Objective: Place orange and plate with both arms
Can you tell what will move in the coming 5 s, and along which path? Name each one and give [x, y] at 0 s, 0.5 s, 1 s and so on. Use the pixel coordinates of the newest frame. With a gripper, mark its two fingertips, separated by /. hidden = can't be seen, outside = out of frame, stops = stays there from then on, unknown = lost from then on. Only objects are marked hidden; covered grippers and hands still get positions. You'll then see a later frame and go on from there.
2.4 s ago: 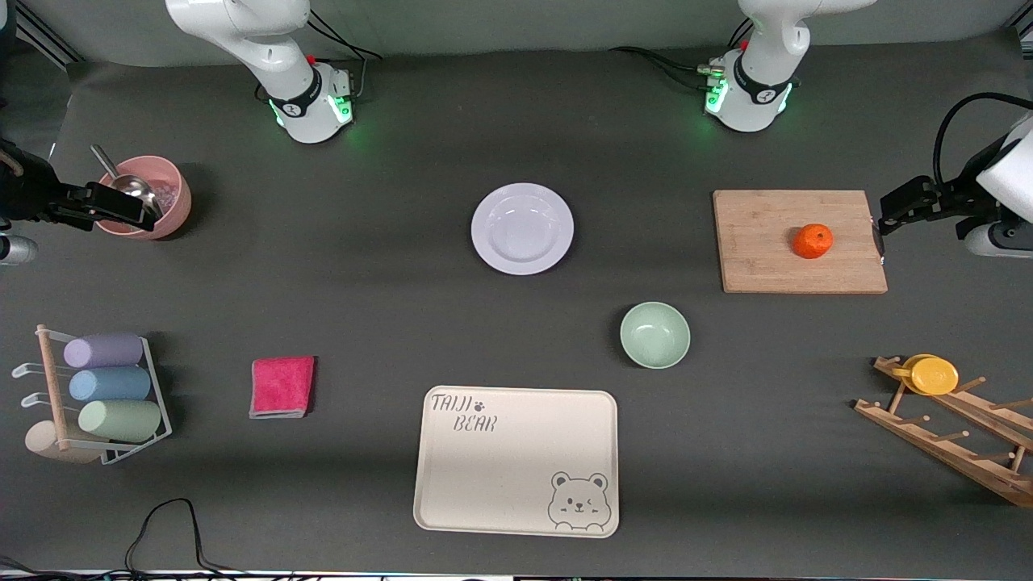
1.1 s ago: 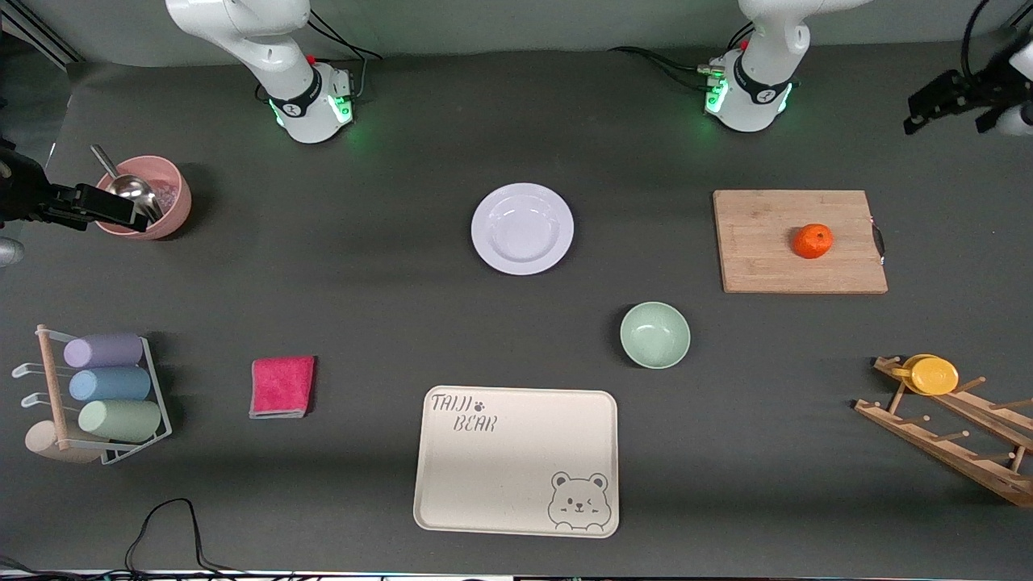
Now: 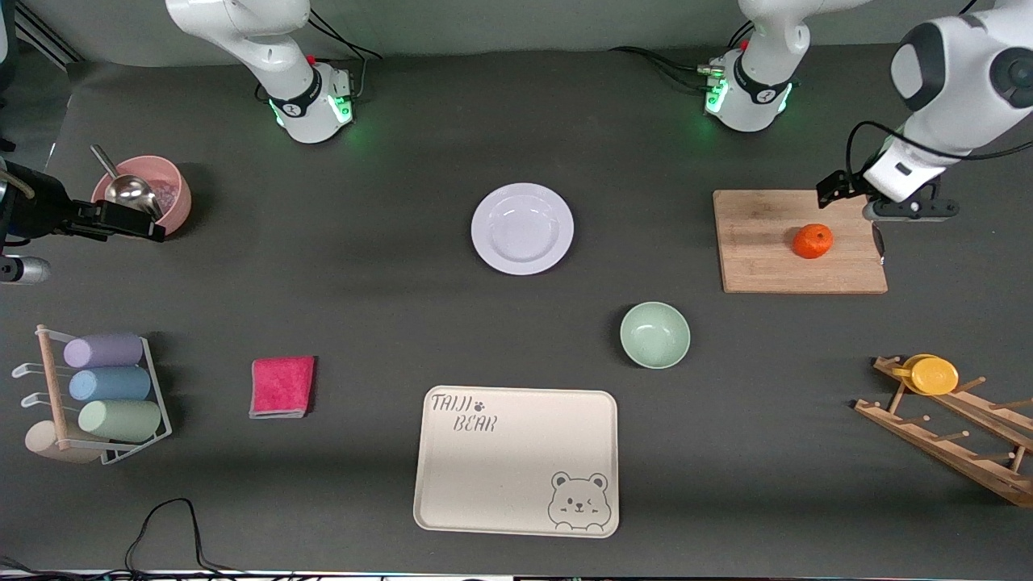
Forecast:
orange: [813, 240] [813, 240] [814, 241] [814, 241] [817, 241] [831, 233] [930, 175] [948, 160] [725, 183] [572, 139] [535, 177]
robot's left gripper: [823, 203]/[871, 203] [800, 222]/[845, 223] [801, 233]/[844, 235] [797, 236]/[839, 238] [800, 238]/[832, 239] [807, 236]/[839, 237] [901, 172]/[944, 172] [939, 166]/[992, 166] [702, 174]/[750, 172] [545, 130]/[588, 126] [514, 177]/[552, 172]
robot's right gripper: [108, 235]/[161, 236] [155, 244]/[196, 243] [202, 252]/[236, 248] [262, 270]/[295, 264] [276, 288]/[309, 284] [309, 306]/[334, 302] [328, 306]/[342, 301] [346, 302]/[356, 295] [372, 309]/[383, 302] [390, 315]/[400, 305] [399, 314]/[408, 302]

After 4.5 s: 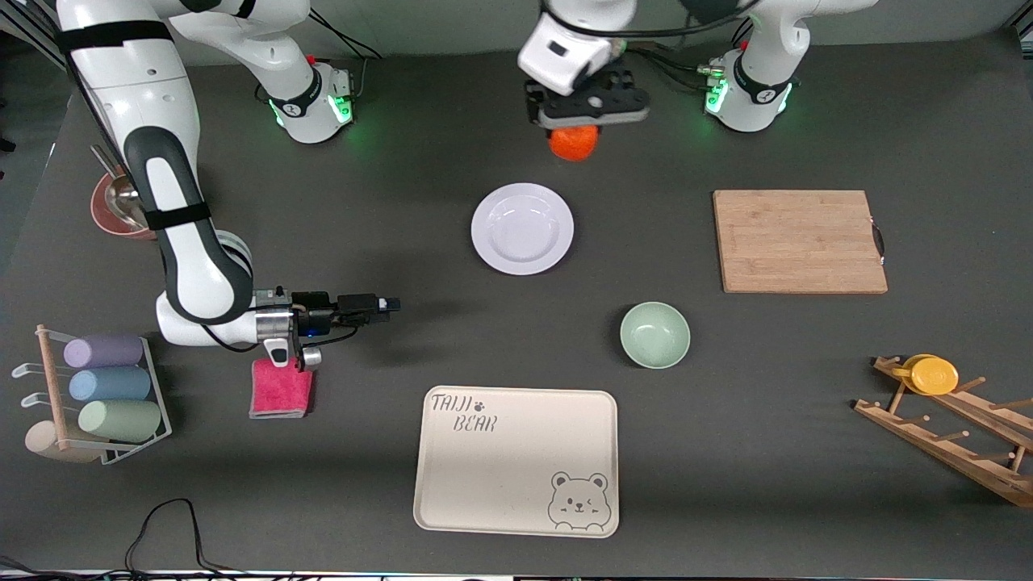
orange: [573, 139] [535, 176] [529, 205] [529, 226] stops
robot's left gripper: [547, 131]/[590, 127] [515, 176]/[553, 171] [514, 200]/[546, 195] [512, 224]/[542, 220] [507, 224]/[539, 220] [506, 228]/[546, 222] [531, 180]/[582, 170] [650, 186]/[716, 171] [844, 239]/[913, 222] [880, 256]/[950, 241] [930, 248]/[1004, 238]
robot's right gripper: [390, 315]/[400, 305] [399, 314]/[408, 302] [403, 295]/[414, 283] [416, 273]/[422, 263] [439, 267]/[444, 256] [439, 264]/[444, 252] [454, 240]/[458, 227] [462, 234]/[467, 221] [465, 234]/[470, 220] [470, 234]/[476, 220] [482, 239]/[487, 225]

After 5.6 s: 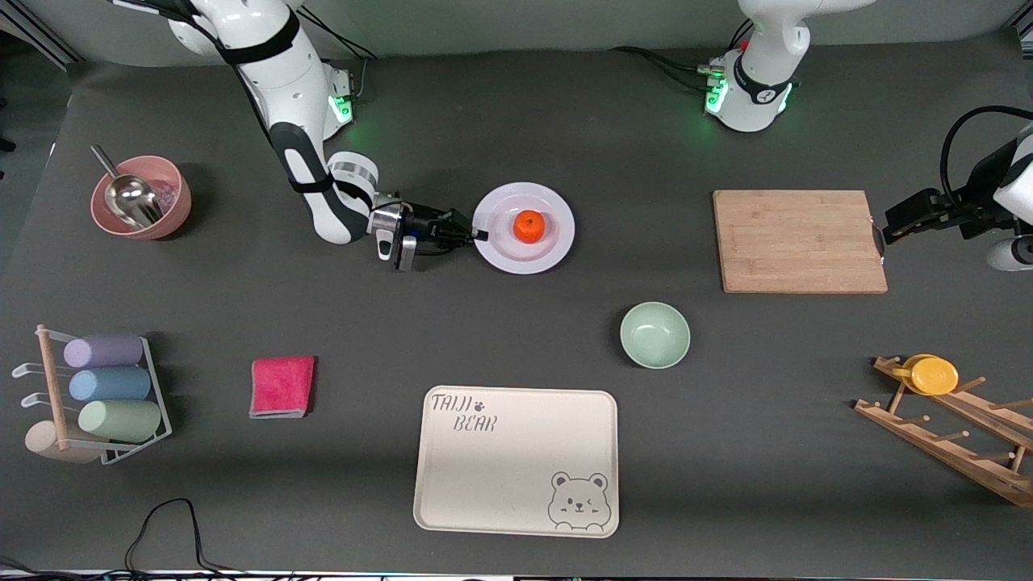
orange: [529, 228] [532, 227] [535, 226] [539, 236] [533, 273] [513, 356] [506, 403] [502, 431] [502, 437] [502, 444] [502, 447]
pale lavender plate: [523, 228] [526, 228] [529, 228] [532, 237] [526, 277] [506, 357] [499, 404] [496, 431] [496, 437] [497, 444] [497, 447]
robot's right gripper: [487, 239]/[488, 236] [488, 238]/[489, 237] [492, 238]/[492, 237] [492, 248]/[492, 247] [483, 288]/[483, 288] [462, 365]/[462, 365] [450, 419]/[450, 419] [450, 443]/[450, 443] [448, 451]/[449, 450] stops

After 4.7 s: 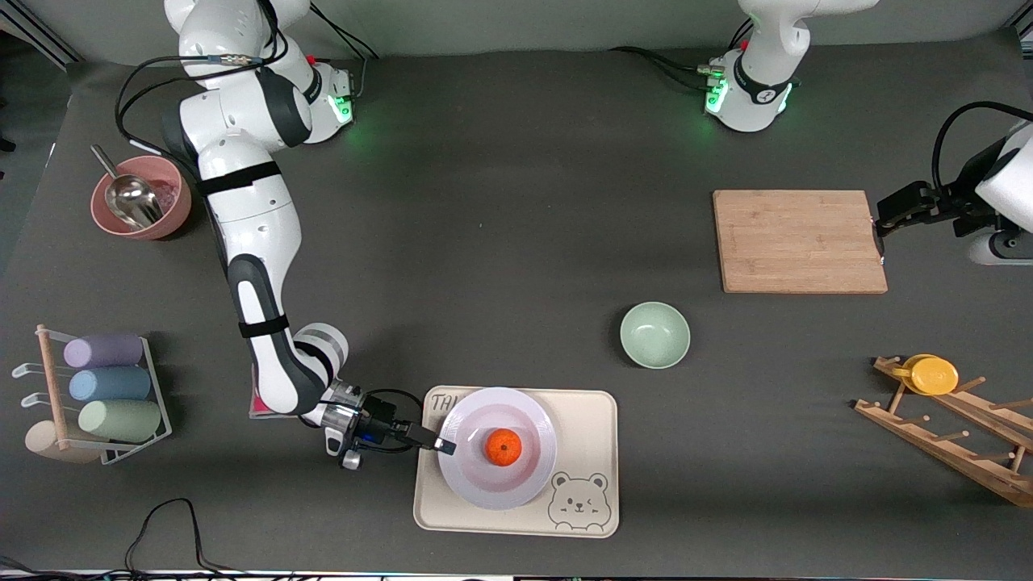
robot's right gripper: [453, 451]/[454, 450] [449, 453]/[454, 450] [443, 454]/[450, 449] [423, 458]/[434, 450] [396, 449]/[413, 437] [341, 411]/[368, 395] [277, 392]/[315, 374] [229, 372]/[277, 354] [189, 351]/[244, 331] [78, 316]/[142, 300] [39, 289]/[106, 276]

